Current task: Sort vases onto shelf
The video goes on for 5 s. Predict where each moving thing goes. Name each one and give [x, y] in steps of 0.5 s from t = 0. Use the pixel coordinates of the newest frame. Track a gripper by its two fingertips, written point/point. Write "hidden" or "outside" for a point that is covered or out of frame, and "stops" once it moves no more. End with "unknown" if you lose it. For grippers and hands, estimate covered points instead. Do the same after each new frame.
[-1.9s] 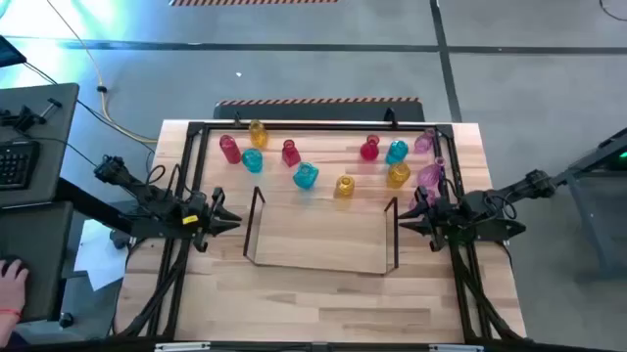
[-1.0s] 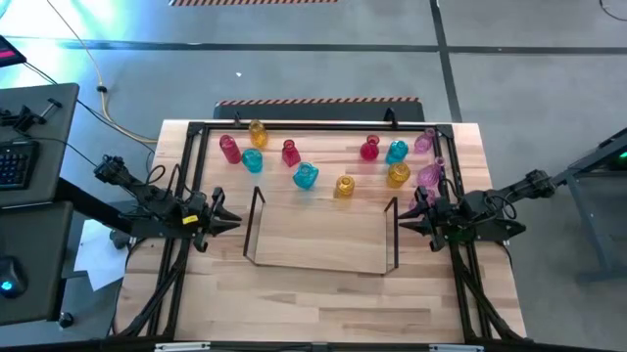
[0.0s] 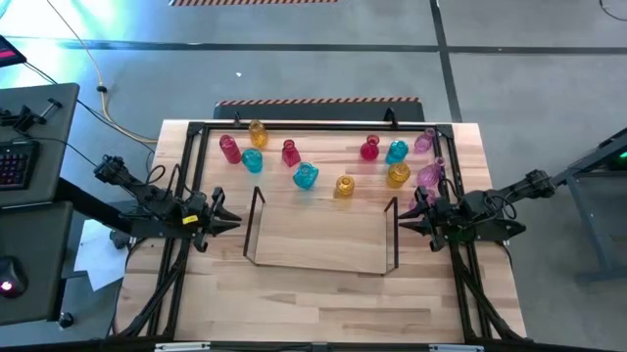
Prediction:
robot's left gripper: [241, 222]/[240, 226] [241, 222]/[240, 226] [241, 222]/[240, 226] [241, 222]/[240, 226] [241, 222]/[240, 226] [241, 222]/[240, 226] [241, 222]/[240, 226] [241, 222]/[240, 226] [241, 222]/[240, 226] [242, 209]/[242, 213] [237, 186]/[237, 190]
robot's right gripper: [399, 224]/[397, 219] [399, 224]/[397, 219] [399, 224]/[397, 219] [399, 224]/[397, 219] [399, 224]/[397, 219] [400, 220]/[398, 215] [425, 201]/[424, 195] [415, 175]/[416, 168] [389, 166]/[391, 159] [373, 137]/[376, 131] [387, 111]/[392, 106]

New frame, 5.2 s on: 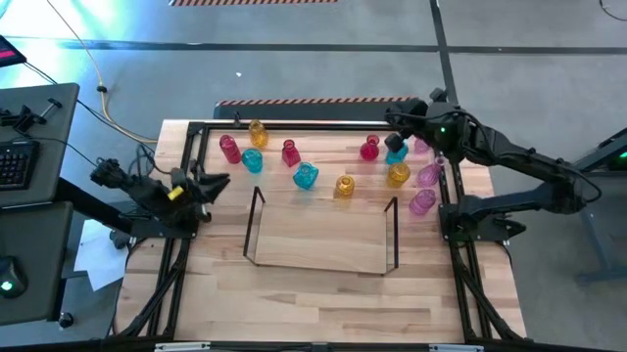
robot's left gripper: [228, 174]/[229, 178] [216, 146]/[218, 150] [245, 148]/[248, 152] [261, 148]/[264, 152] [262, 149]/[265, 153] [262, 150]/[265, 153] [262, 150]/[265, 153] [262, 150]/[265, 153] [265, 155]/[267, 159] stops
robot's right gripper: [389, 107]/[394, 103] [404, 110]/[409, 106] [429, 122]/[434, 119] [426, 116]/[430, 113] [424, 124]/[428, 122] [421, 135]/[426, 133] stops

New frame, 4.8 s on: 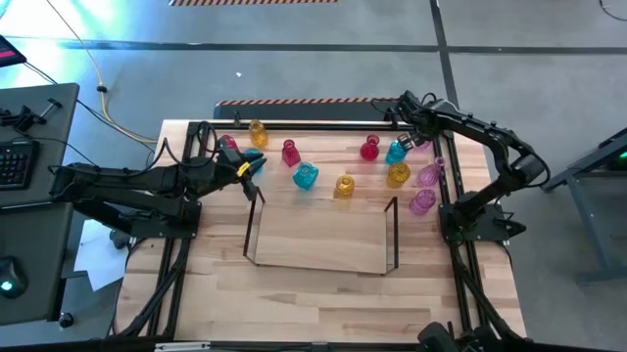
light purple glass vase: [424, 141] [424, 141] [424, 138] [424, 137] [425, 137] [425, 138] hidden hidden [365, 126] [330, 154] [307, 181]
robot's right gripper: [422, 137]/[429, 133] [422, 136]/[429, 132] [419, 131]/[426, 128] [420, 130]/[428, 127] [419, 135]/[426, 132] [424, 138]/[424, 137] [423, 138]/[423, 138] [427, 125]/[427, 124] [381, 128]/[381, 127] [338, 156]/[338, 156] [307, 185]/[307, 185]

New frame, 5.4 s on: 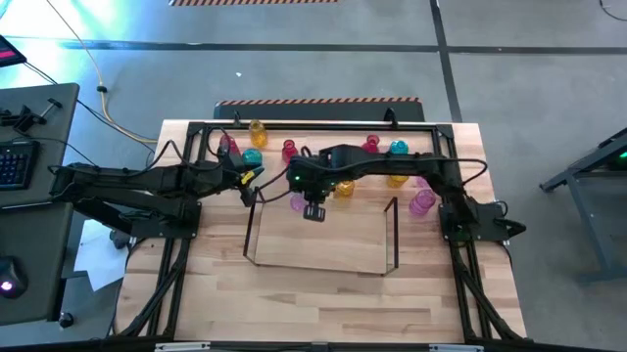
light purple glass vase: [299, 198] [307, 205] [316, 211] [320, 214] stops
robot's right gripper: [308, 199]/[308, 199] [312, 212]/[312, 212] [323, 205]/[323, 205] [328, 213]/[328, 213] [324, 217]/[324, 213] [317, 217]/[317, 212] [327, 196]/[327, 195] [341, 201]/[341, 201] [330, 210]/[330, 210] [322, 213]/[322, 213] [337, 214]/[337, 214]

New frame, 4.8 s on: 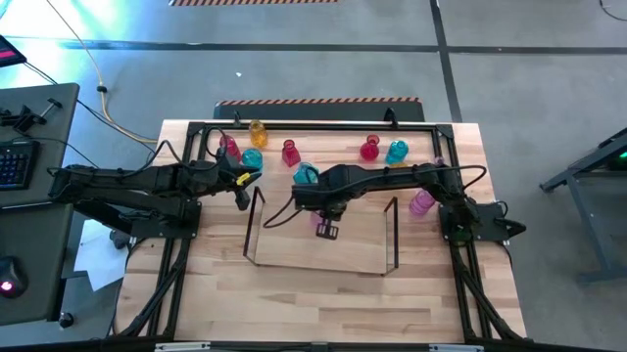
light purple glass vase: [318, 214] [320, 217] [317, 217] [312, 217] [305, 218] [299, 216] [296, 215] [293, 214] [289, 212] stops
robot's right gripper: [331, 214]/[331, 214] [342, 217]/[342, 217] [331, 218]/[331, 218] [324, 219]/[324, 219] [316, 222]/[316, 222] [308, 221]/[308, 221] [300, 221]/[300, 221] [295, 218]/[295, 218] [298, 214]/[298, 214] [298, 218]/[298, 218] [299, 209]/[299, 209]

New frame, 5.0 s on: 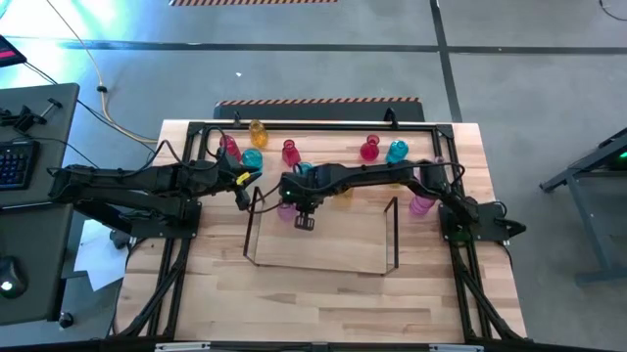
robot's left gripper: [260, 170]/[262, 173] [260, 170]/[262, 173] [253, 163]/[255, 167] [224, 135]/[228, 138] [220, 135]/[223, 137] [223, 133]/[226, 137] [222, 136]/[229, 145] [224, 135]/[232, 144] stops
robot's right gripper: [299, 209]/[299, 209] [292, 213]/[292, 213] [308, 196]/[308, 196] [316, 138]/[316, 138] [356, 127]/[356, 127] [380, 141]/[380, 141] stops

